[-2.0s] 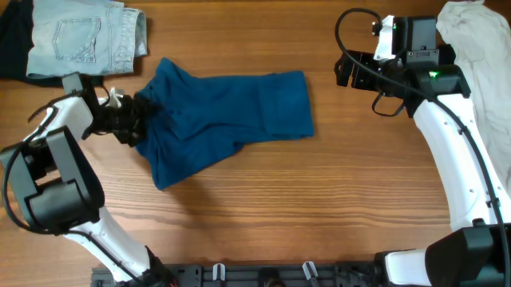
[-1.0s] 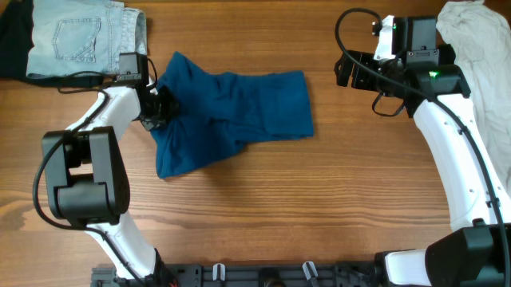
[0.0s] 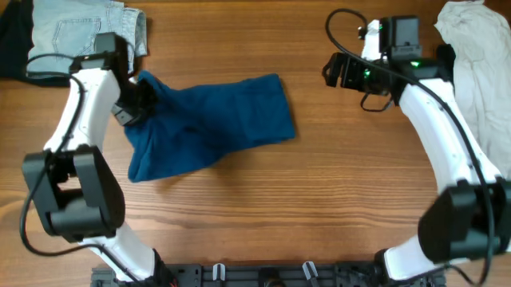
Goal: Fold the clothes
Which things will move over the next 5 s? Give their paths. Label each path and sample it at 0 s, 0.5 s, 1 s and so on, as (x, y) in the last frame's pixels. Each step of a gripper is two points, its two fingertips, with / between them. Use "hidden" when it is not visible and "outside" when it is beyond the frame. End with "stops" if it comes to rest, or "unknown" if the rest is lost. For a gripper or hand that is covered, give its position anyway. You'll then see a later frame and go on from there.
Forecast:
blue shirt: (204, 124) (232, 118) (251, 110) (256, 108) (256, 109) (255, 106) (252, 104) (253, 104) stops
robot's left gripper: (152, 116)/(153, 115) (216, 97)/(218, 97) (252, 84)/(253, 83) (256, 85)/(257, 85) (257, 82)/(267, 79) (254, 76)/(289, 68) (192, 78)/(224, 66) (226, 105)/(252, 96) (263, 110)/(264, 110) (271, 113)/(293, 110) (269, 94)/(293, 96)
robot's right gripper: (323, 73)/(357, 80) (303, 101)/(316, 103) (304, 101)/(308, 102) (304, 103)/(309, 104) (303, 103)/(309, 104) (323, 97)/(339, 101) (324, 73)/(348, 80) (324, 76)/(348, 83) (324, 76)/(348, 83) (324, 75)/(349, 81) (323, 70)/(348, 77)

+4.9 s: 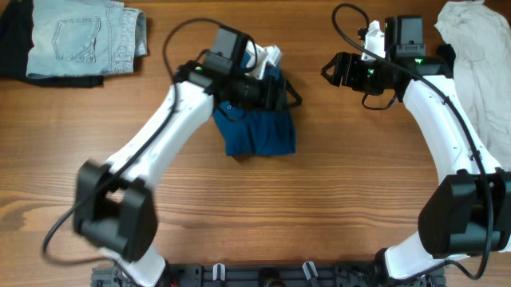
blue shirt: (255, 107) (254, 106) (253, 106) (255, 106) (258, 105) (260, 104) (262, 104) (265, 103) (264, 100) (250, 88) (206, 62)
robot's left gripper: (278, 100)/(301, 101) (182, 103)/(211, 90) (182, 117)/(210, 102) (180, 117)/(208, 103) (179, 120)/(208, 105) (183, 115)/(213, 98) (201, 115)/(228, 96) (217, 118)/(241, 100) (241, 107)/(250, 101) (237, 94)/(238, 94) (178, 52)/(180, 51)
robot's right gripper: (323, 72)/(348, 78) (299, 70)/(325, 71) (243, 110)/(273, 94) (259, 111)/(287, 99) (302, 92)/(328, 87) (287, 70)/(326, 67) (294, 65)/(330, 67) (302, 64)/(338, 68) stops

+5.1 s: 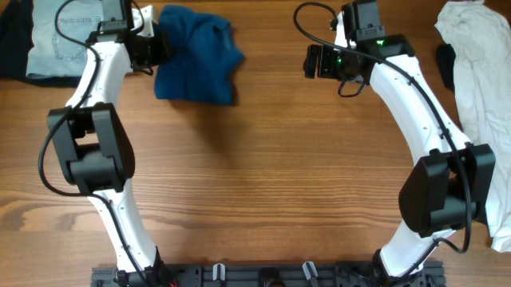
blue shirt: (196, 56) (156, 40) (139, 37) (121, 34) (106, 32) (93, 32) (83, 31) (80, 31) (77, 32) (68, 34) (69, 35)
robot's left gripper: (170, 51)/(172, 50) (134, 19)/(136, 19) (106, 15)/(109, 15) (96, 8)/(98, 9) (81, 6)/(84, 6) (53, 11)/(58, 11) (18, 13)/(60, 9) (29, 20)/(53, 16) (41, 33)/(41, 33) (33, 72)/(46, 68) (5, 7)/(27, 0)

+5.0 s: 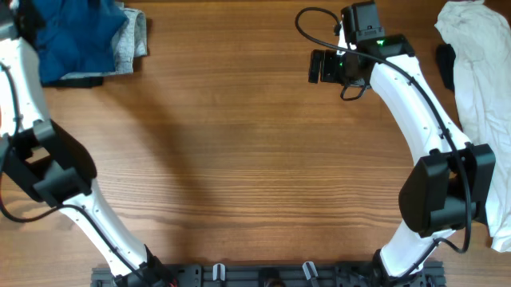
robot's left gripper: (3, 14)/(26, 7) outside (65, 23)/(82, 16) outside (32, 30)/(49, 15) (19, 15)/outside outside (5, 91)/(46, 54) (52, 165)/(95, 135) (87, 185)/(123, 158) (88, 185)/(123, 158)
robot's right gripper: (311, 72)/(348, 76) (311, 73)/(348, 76) (311, 75)/(349, 78) (311, 75)/(349, 77) (311, 76)/(349, 78) (311, 76)/(349, 79) (310, 71)/(348, 75) (353, 73)/(403, 75) (382, 115)/(428, 126) (390, 93)/(432, 113) (389, 82)/(430, 102)

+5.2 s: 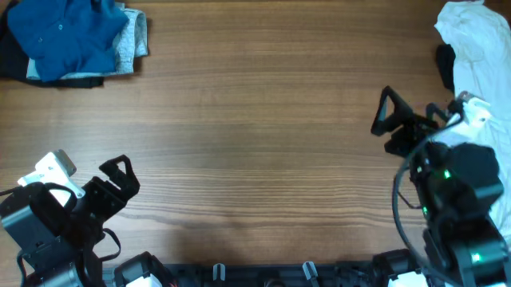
robot's left gripper: (88, 185)/(123, 158) (88, 185)/(123, 158) (88, 185)/(123, 158) (88, 185)/(123, 158) (88, 185)/(123, 158) (88, 185)/(123, 158) (88, 185)/(123, 158) (88, 185)/(123, 158) (88, 185)/(123, 158) (100, 161)/(136, 140) (132, 152)/(162, 140)
robot's right gripper: (386, 89)/(427, 104) (382, 94)/(426, 102) (372, 105)/(415, 108) (361, 133)/(400, 131) (366, 136)/(405, 136) (381, 142)/(414, 150) (380, 144)/(418, 149) stops

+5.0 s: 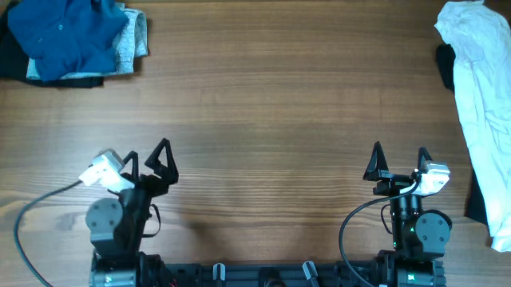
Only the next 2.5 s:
robot's left gripper: (132, 152)/(162, 140) (127, 158)/(157, 147) (128, 153)/(164, 146) (130, 154)/(171, 152) stops

